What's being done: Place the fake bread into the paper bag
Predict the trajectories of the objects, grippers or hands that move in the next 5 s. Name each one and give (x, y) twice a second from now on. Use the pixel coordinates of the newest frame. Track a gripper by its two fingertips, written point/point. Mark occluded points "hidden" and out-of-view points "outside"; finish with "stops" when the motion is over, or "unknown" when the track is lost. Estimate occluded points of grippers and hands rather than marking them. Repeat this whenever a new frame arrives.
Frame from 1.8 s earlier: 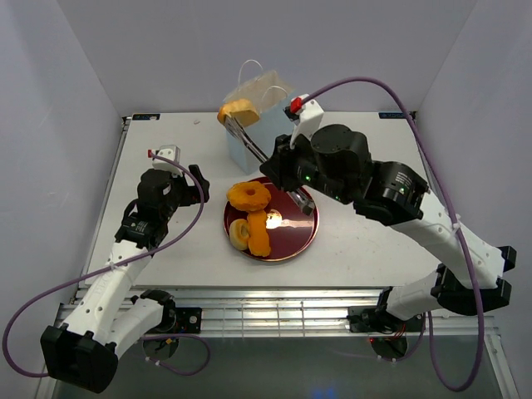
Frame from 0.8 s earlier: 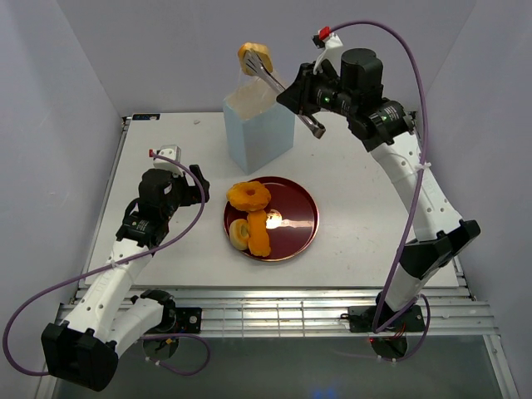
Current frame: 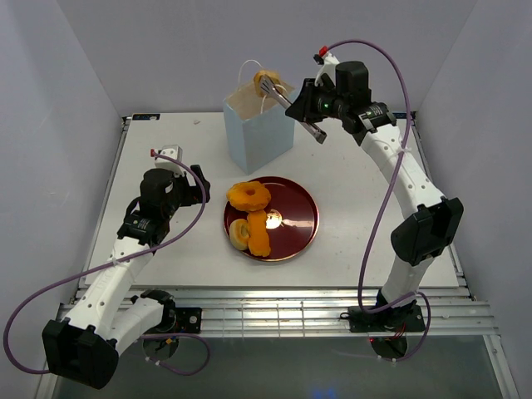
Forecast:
metal tongs: (292, 109) (288, 108) (291, 101) (304, 117) (312, 176) (314, 227) (314, 246) (313, 255) (311, 260) (307, 260) (302, 261)
robot's right gripper: (287, 112)/(289, 112) (281, 114)/(290, 113) (285, 105)/(293, 104) (298, 113)/(306, 110) (305, 184)/(312, 180) (308, 233)/(314, 230) (308, 249)/(314, 248) (307, 260)/(313, 260) (305, 261)/(311, 263) (301, 263)/(307, 265) (296, 263)/(303, 266)

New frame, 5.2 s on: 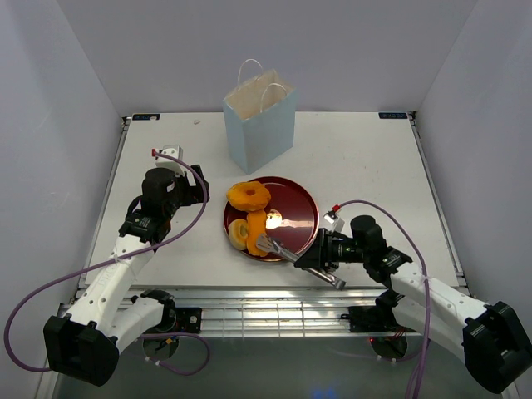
metal tongs: (300, 262) (298, 266) (298, 265) (301, 261) (307, 253) (315, 245) (324, 238) (322, 213) (303, 169) (293, 135) (308, 129)
long orange bread: (257, 231) (258, 231) (256, 230) (256, 229) (259, 226) (272, 217) (283, 204) (272, 172) (241, 126) (237, 91) (264, 88)
robot's right gripper: (294, 264)/(300, 266) (293, 268)/(298, 271) (293, 268)/(296, 269) (295, 260)/(298, 261) (300, 254)/(303, 255) (308, 247)/(311, 248) (317, 243)/(320, 243) (317, 214)/(320, 213) (297, 171)/(300, 170) (284, 137)/(288, 137) (302, 131)/(305, 132)

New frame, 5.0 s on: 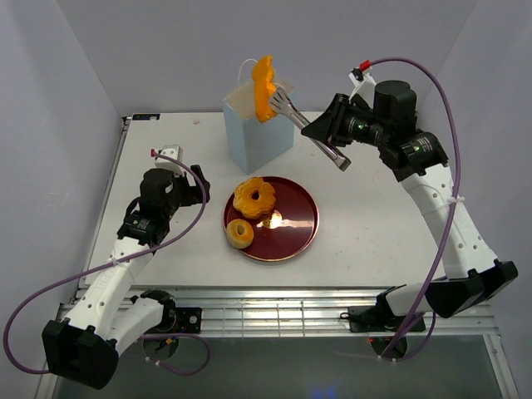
metal tongs: (308, 129) (310, 127) (308, 123) (308, 118) (306, 113) (309, 109) (326, 145) (346, 186) (349, 200) (346, 206) (344, 212)
long orange bread: (264, 88) (267, 90) (265, 92) (263, 91) (250, 106) (244, 112) stops
robot's right gripper: (302, 131)/(305, 131) (306, 129)/(308, 130) (302, 125)/(304, 126) (301, 120)/(305, 123) (300, 112)/(305, 115) (303, 109)/(308, 111) (338, 149)/(347, 150) (345, 202)/(357, 203) (341, 201)/(354, 202) (337, 207)/(353, 208) (334, 213)/(354, 215)

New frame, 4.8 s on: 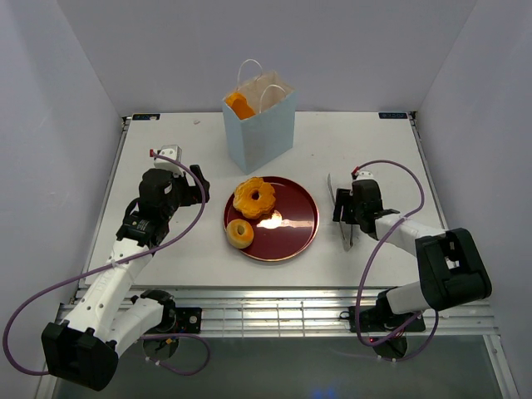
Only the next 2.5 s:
robot's left gripper: (180, 184)/(207, 182) (180, 184)/(207, 182) (180, 183)/(207, 182) (172, 181)/(200, 178) (160, 178)/(189, 172) (160, 179)/(188, 173)
robot's right gripper: (336, 213)/(353, 214) (332, 214)/(354, 215) (331, 205)/(355, 206) (339, 167)/(366, 167) (341, 160)/(369, 160) (337, 168)/(364, 167)

